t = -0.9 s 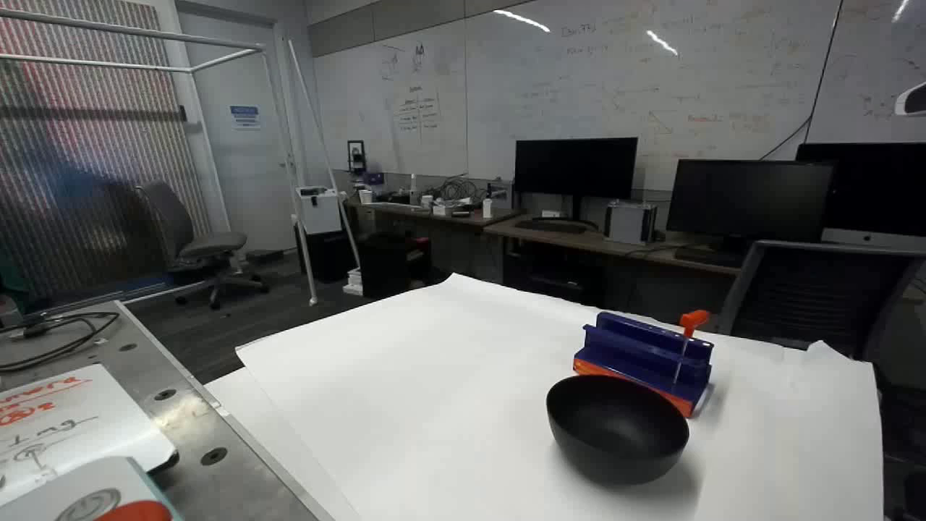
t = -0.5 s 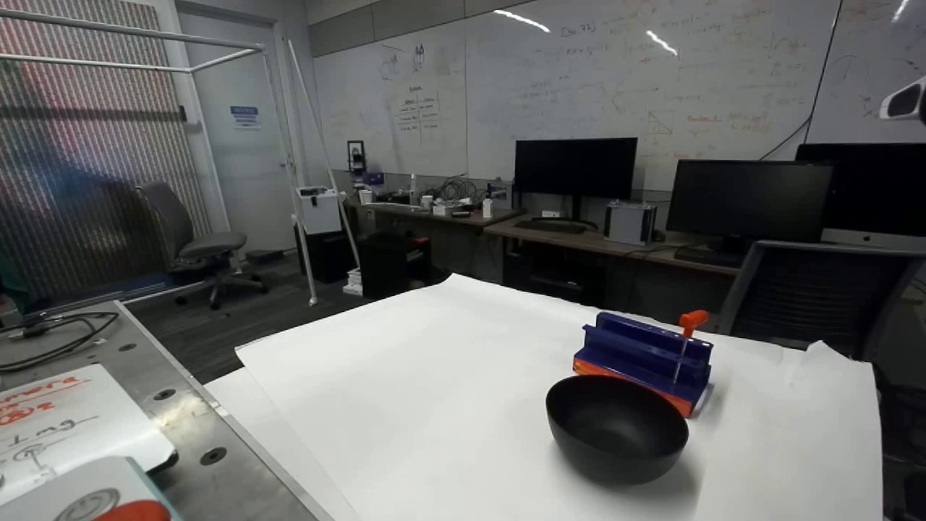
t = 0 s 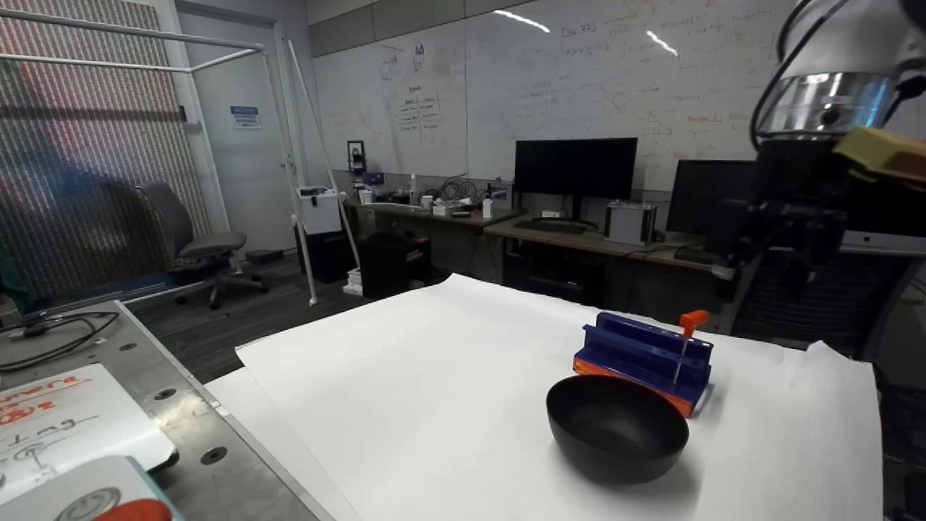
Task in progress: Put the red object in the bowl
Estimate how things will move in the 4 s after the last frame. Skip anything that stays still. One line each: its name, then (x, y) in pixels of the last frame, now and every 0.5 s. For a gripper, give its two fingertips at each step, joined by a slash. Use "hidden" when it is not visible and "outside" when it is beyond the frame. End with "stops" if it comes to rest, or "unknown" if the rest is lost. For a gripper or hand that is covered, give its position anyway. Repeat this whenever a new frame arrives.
red-handled hex key: (687, 337) (687, 337) (687, 337) (686, 338) (679, 338) (670, 320) (670, 274) (662, 325) (651, 394)
gripper: (787, 303)/(728, 303) (683, 304)/(621, 296) (692, 308)/(629, 302) (709, 314)/(644, 309) (691, 335)/(650, 330) (675, 322)/(661, 320) (685, 255)/(669, 251) (667, 309)/(652, 304) (666, 399)/(652, 394)

